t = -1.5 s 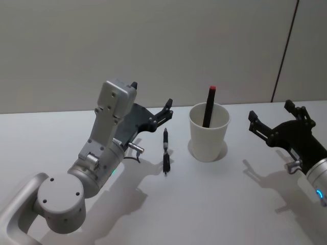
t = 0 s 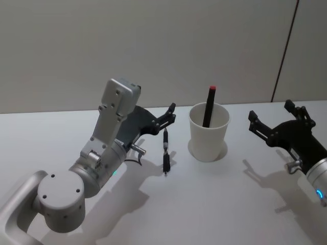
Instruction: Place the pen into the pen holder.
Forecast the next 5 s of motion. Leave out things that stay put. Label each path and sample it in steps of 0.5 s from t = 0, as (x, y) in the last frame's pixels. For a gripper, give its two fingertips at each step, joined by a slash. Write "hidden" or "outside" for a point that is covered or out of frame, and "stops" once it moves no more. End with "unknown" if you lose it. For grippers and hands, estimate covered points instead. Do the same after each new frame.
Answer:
robot's left gripper: (139, 90)/(171, 107) (142, 103)/(174, 115) (144, 120)/(175, 125) (139, 128)/(171, 132) (138, 129)/(170, 136) (139, 133)/(170, 140) (139, 137)/(170, 143) (140, 139)/(172, 145) (143, 144)/(174, 152) (145, 147)/(176, 156) (147, 148)/(177, 158)

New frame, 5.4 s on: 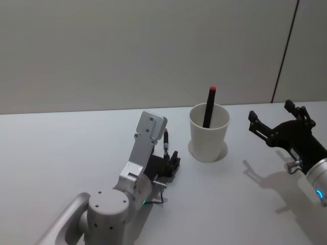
robot's left gripper: (152, 149)/(173, 156) (159, 153)/(165, 155) stops

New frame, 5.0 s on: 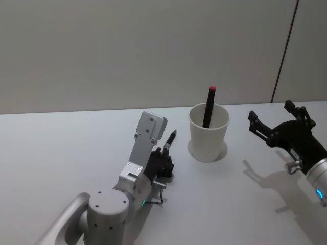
black and silver pen: (164, 151) (163, 142) (160, 124) (152, 109) (143, 95) (144, 80) (153, 70) (163, 71) (174, 74) (179, 77) (180, 77)
robot's left gripper: (159, 153)/(164, 155) (157, 142)/(162, 144) (155, 123)/(160, 125) (143, 109)/(148, 111) (135, 97)/(141, 99) (138, 83)/(144, 84) (146, 73)/(153, 75) (157, 75)/(164, 77) (169, 79)/(176, 81) (173, 80)/(179, 82) (174, 81)/(180, 83)
robot's right gripper: (251, 113)/(286, 102) (251, 113)/(286, 102) (251, 113)/(286, 102) (251, 113)/(286, 102) (251, 113)/(286, 102) (251, 113)/(286, 102) (251, 113)/(286, 102) (251, 113)/(286, 102) (251, 113)/(286, 102) (250, 114)/(284, 106) (241, 115)/(269, 112)

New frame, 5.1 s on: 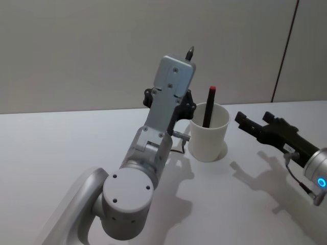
robot's right gripper: (238, 115)/(265, 114) (227, 114)/(248, 119) (234, 96)/(250, 107) (243, 68)/(250, 89) (229, 46)/(230, 73) (210, 45)/(216, 71) (193, 47)/(204, 71) (181, 47)/(193, 71) (177, 49)/(189, 73) (176, 53)/(185, 70) (180, 60)/(183, 66)

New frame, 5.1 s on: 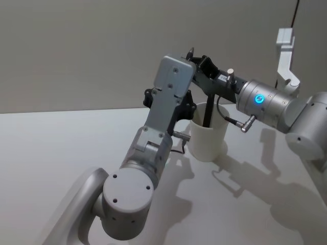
black and silver pen: (180, 78) (180, 78) (180, 77) (185, 72) (204, 63) (231, 56) (251, 53) (252, 52) (243, 53) (234, 57) (226, 63)
robot's left gripper: (174, 81)/(181, 83) (174, 81)/(181, 83) (169, 78)/(186, 84) (161, 75)/(195, 87) (159, 75)/(197, 88) (125, 70)/(164, 85) (64, 59)/(108, 73) (3, 43)/(57, 52) outside/(34, 44) outside/(27, 41) outside/(24, 41)
robot's right gripper: (180, 61)/(182, 65) (181, 61)/(182, 65) (181, 61)/(182, 65) (184, 57)/(186, 61) (206, 46)/(208, 50) (237, 37)/(239, 41) (262, 36)/(265, 39) (260, 33)/(264, 36) (246, 32)/(251, 33) (238, 39)/(242, 40) (222, 43)/(227, 44)

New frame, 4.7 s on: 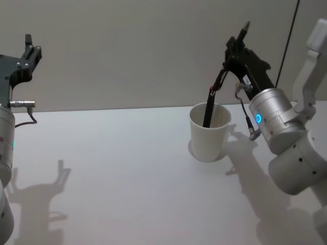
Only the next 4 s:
black and silver pen: (230, 59) (223, 65) (216, 72) (211, 86) (208, 103) (205, 120) stops
robot's left gripper: outside/(25, 41) outside/(24, 41) outside/(24, 40) outside/(24, 40) outside/(24, 40) outside/(24, 40) outside/(25, 41) (26, 45)/(76, 53) (87, 61)/(127, 73)
robot's right gripper: (232, 40)/(236, 41) (218, 47)/(223, 48) (214, 56)/(219, 56) (205, 60)/(211, 59) (194, 61)/(214, 59) (187, 62)/(219, 60) (187, 63)/(219, 60) (208, 77)/(240, 73) (234, 98)/(268, 90)

